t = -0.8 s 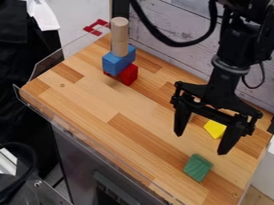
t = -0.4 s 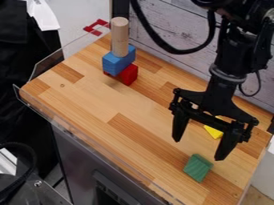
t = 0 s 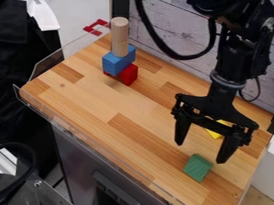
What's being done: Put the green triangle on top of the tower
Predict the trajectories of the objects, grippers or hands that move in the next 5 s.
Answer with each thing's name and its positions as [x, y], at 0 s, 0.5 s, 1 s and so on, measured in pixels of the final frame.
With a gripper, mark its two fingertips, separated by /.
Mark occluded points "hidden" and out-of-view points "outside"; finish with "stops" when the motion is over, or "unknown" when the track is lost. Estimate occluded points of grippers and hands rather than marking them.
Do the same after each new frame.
green triangular block: [198, 168] [198, 168] [198, 168] [190, 154] [177, 131] [146, 50] [122, 9] [118, 11] [116, 12] [114, 12] [114, 13]
black robot gripper: [179, 144]/[220, 162] [178, 153]/[219, 169] [178, 161]/[217, 176] [172, 152]/[207, 163] [163, 130]/[191, 137] [131, 52]/[160, 55] [107, 12]/[137, 14] [104, 15]/[131, 16] [103, 15]/[129, 18] [101, 15]/[126, 16] [101, 15]/[126, 16]

